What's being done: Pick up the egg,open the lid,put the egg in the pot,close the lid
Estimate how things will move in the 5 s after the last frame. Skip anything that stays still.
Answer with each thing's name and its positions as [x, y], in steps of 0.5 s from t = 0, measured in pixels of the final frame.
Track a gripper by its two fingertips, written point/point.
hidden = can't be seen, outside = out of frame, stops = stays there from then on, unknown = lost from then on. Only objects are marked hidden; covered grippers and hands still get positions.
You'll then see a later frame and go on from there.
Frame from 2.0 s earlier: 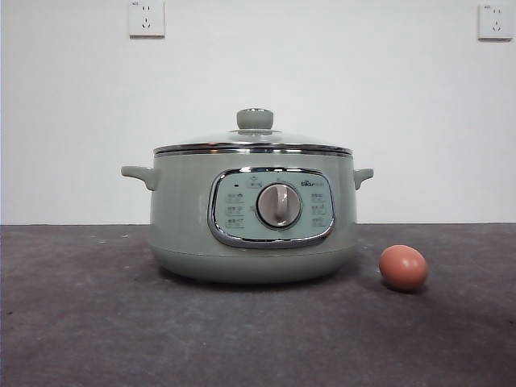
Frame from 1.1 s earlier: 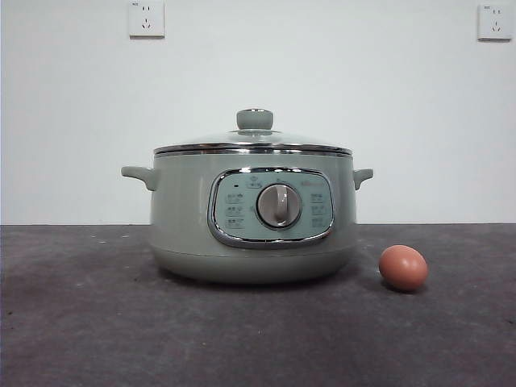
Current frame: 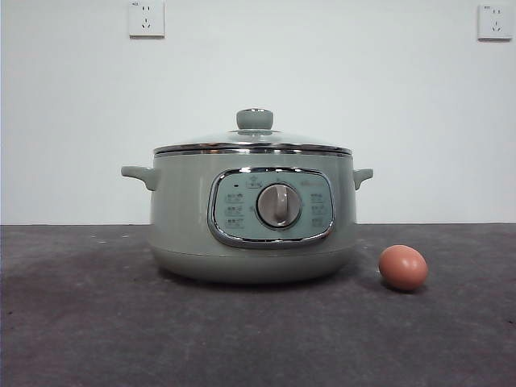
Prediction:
glass pot lid: [253, 139] [253, 139] [253, 139] [253, 139] [253, 139] [253, 139] [253, 139] [253, 138] [227, 98] [165, 2] hidden
left gripper: outside outside outside [190, 54]/[230, 37] [230, 120]/[275, 100] [234, 132]/[279, 116] [238, 132]/[282, 121] [239, 129]/[274, 121] [239, 128]/[273, 121] outside outside
right gripper: outside outside outside outside outside outside outside outside outside [437, 81]/[508, 124] [376, 217]/[450, 234]

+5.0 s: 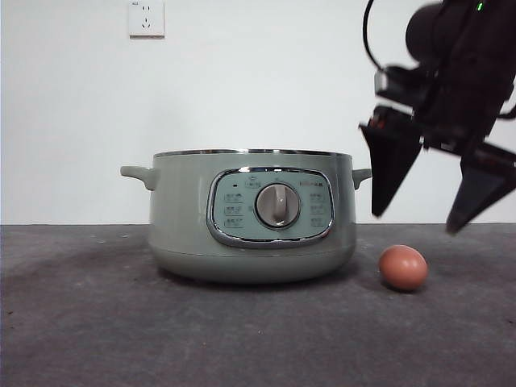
glass pot lid: hidden hidden hidden hidden hidden hidden hidden hidden hidden [160, 25] [223, 80]
brown egg: [403, 268] [403, 268] [404, 268] [416, 267] [390, 78] [295, 59] hidden hidden hidden hidden hidden
right gripper: [377, 216]/[451, 233] [365, 251]/[438, 263] [380, 268]/[428, 272] [391, 268]/[435, 267] [369, 77]/[414, 80] [269, 100]/[304, 112] [255, 195]/[292, 202] [251, 149]/[297, 161] [245, 48]/[300, 69] outside outside

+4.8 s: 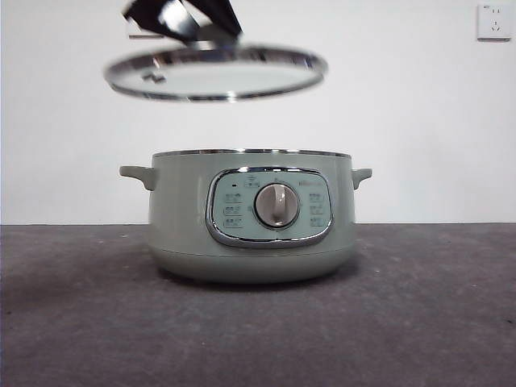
glass pot lid: [216, 69] [235, 100] [250, 127] [252, 138] stops
left gripper: [198, 42]/[239, 35] [220, 78]/[257, 71] [238, 111]/[272, 104] [239, 123]/[274, 118] [239, 124]/[273, 118] [241, 128]/[275, 121] [241, 129]/[276, 122] [240, 129]/[275, 123] [239, 126]/[275, 117] [234, 104]/[271, 90] outside

